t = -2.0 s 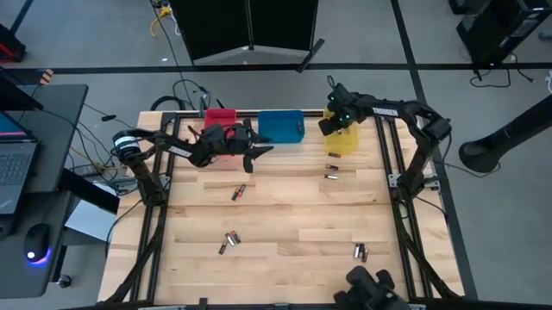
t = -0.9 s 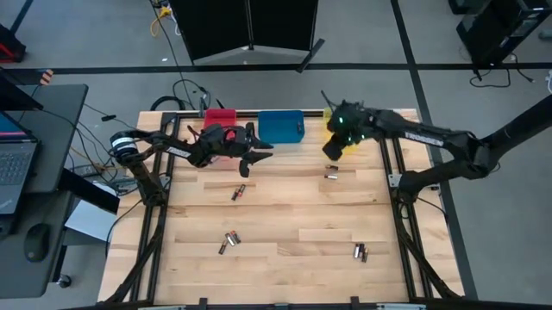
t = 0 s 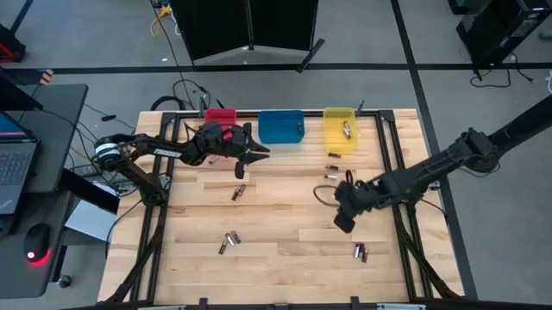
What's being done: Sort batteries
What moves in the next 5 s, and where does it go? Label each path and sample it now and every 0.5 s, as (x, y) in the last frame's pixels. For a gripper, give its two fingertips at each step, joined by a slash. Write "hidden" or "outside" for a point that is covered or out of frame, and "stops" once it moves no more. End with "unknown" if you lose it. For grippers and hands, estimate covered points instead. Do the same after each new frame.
black and copper battery: (365, 255) (365, 255) hidden hidden hidden hidden hidden hidden hidden hidden (278, 183)
robot's left gripper: (270, 151)/(270, 156) (271, 152)/(270, 156) (271, 151)/(270, 156) (271, 150)/(270, 155) (270, 151)/(270, 155) (270, 152)/(270, 156) (270, 152)/(270, 157) (270, 152)/(270, 157) (270, 152)/(270, 156) (272, 163)/(272, 166) (274, 175)/(272, 180)
robot's right gripper: (339, 212)/(339, 212) (360, 237)/(360, 236) (366, 254)/(368, 249) (365, 268)/(371, 252) (368, 266)/(373, 246) (364, 263)/(370, 244) (365, 263)/(369, 246) (370, 262)/(373, 249) (365, 251)/(368, 238) (308, 203)/(311, 190) (277, 189)/(280, 175)

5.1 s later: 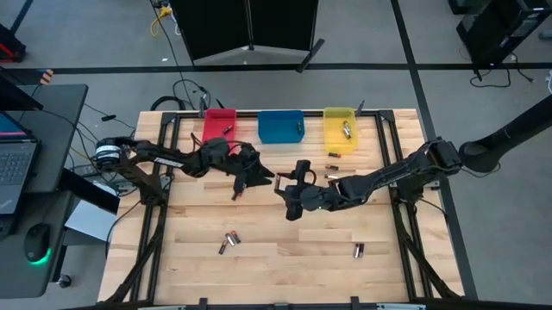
black and copper battery: (278, 183) (275, 183) (273, 182) (268, 170) (262, 158) hidden hidden hidden hidden hidden hidden
robot's left gripper: (275, 176)/(272, 183) (277, 175)/(274, 182) (278, 180)/(277, 183) (278, 178)/(277, 180) (264, 155)/(264, 157) (237, 131)/(238, 133) (224, 132)/(226, 133) (221, 133)/(223, 134) (221, 134)/(223, 136) (222, 124)/(228, 129) (223, 117)/(229, 124)
robot's right gripper: (276, 189)/(278, 175) (273, 188)/(275, 174) (271, 187)/(274, 173) (272, 186)/(276, 167) (287, 178)/(289, 172) (297, 178)/(297, 178) (290, 191)/(290, 191) stops

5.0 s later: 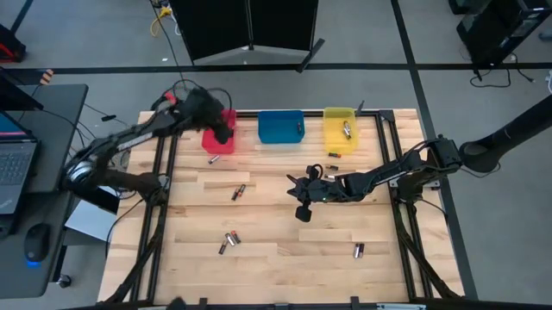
silver battery: (214, 159) hidden (214, 159) (214, 159) (214, 159) (214, 159) (214, 158) (229, 164) (243, 168) (255, 172) (268, 175)
robot's left gripper: (223, 117)/(229, 124) (220, 150)/(225, 156) (210, 161)/(216, 166) (208, 160)/(215, 165) (209, 160)/(215, 165) (210, 158)/(216, 163) (212, 162)/(216, 164) (219, 170)/(220, 172) (247, 166)/(247, 168) (248, 168)/(248, 170) (267, 176)/(267, 178)
robot's right gripper: (288, 193)/(288, 192) (288, 193)/(288, 192) (288, 193)/(288, 192) (288, 193)/(288, 193) (288, 193)/(288, 193) (287, 193)/(287, 193) (287, 193)/(287, 193) (287, 193)/(287, 193) (275, 192)/(275, 192) (269, 184)/(269, 177) (266, 178)/(267, 166)

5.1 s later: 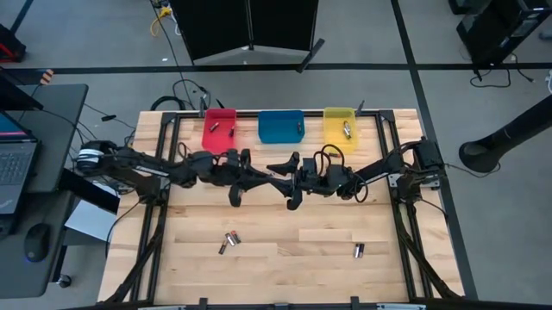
silver battery: (270, 176) (272, 170) (275, 164) (279, 154) hidden hidden hidden hidden (329, 134) stops
robot's left gripper: (270, 177)/(269, 180) (272, 177)/(271, 179) (272, 170)/(272, 178) (271, 168)/(272, 176) (271, 165)/(272, 173) (270, 165)/(271, 172) (270, 165)/(271, 173) (270, 165)/(271, 173) (270, 165)/(271, 173) (270, 165)/(271, 173) (268, 170)/(269, 174)
robot's right gripper: (266, 177)/(267, 166) (267, 173)/(268, 170) (270, 166)/(270, 163) (296, 129)/(298, 126) (328, 113)/(330, 112) (333, 124)/(335, 123) (333, 128)/(336, 127) (334, 123)/(341, 120) (336, 146)/(337, 145) (327, 155)/(328, 154) (326, 163)/(326, 163)

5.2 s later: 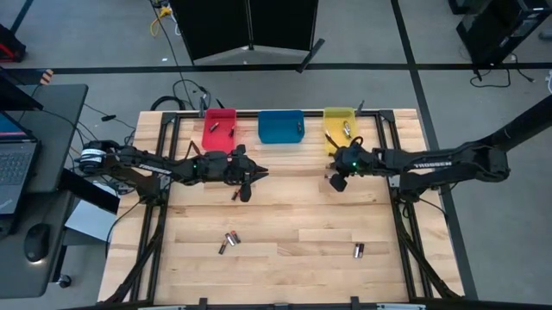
black and copper battery: (335, 155) (335, 155) (335, 155) (334, 155) (333, 156) (333, 157) (331, 160) (327, 161) (301, 137) hidden hidden
robot's right gripper: (331, 166)/(331, 166) (337, 160)/(339, 157) (335, 161)/(339, 156) (334, 160)/(337, 155) (335, 160)/(338, 153) (334, 164)/(337, 158) (333, 165)/(334, 162) (328, 166)/(329, 163) (302, 141)/(304, 139) (283, 125)/(284, 122) (287, 126)/(289, 124)

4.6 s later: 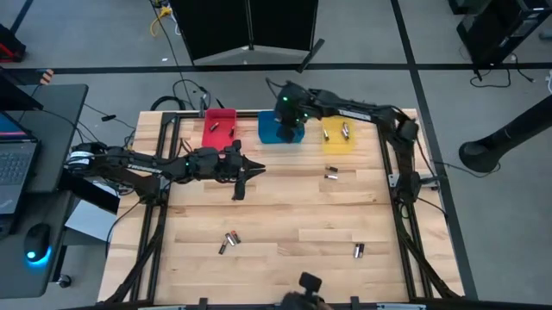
robot's left gripper: (265, 167)/(266, 170) (265, 167)/(266, 170) (265, 167)/(266, 170) (265, 167)/(265, 170) (264, 167)/(265, 171) (255, 170)/(255, 173) (240, 189)/(240, 191) (218, 219)/(219, 221) (213, 236)/(216, 239) (216, 239)/(223, 246) (218, 242)/(226, 249)
robot's right gripper: (282, 125)/(283, 123) (288, 127)/(289, 126) (290, 130)/(292, 128) (289, 132)/(292, 127) (286, 128)/(286, 128) (277, 145)/(277, 145) (286, 167)/(286, 167) (288, 179)/(288, 179) (289, 180)/(289, 180) (288, 182)/(288, 182) (289, 190)/(289, 190)

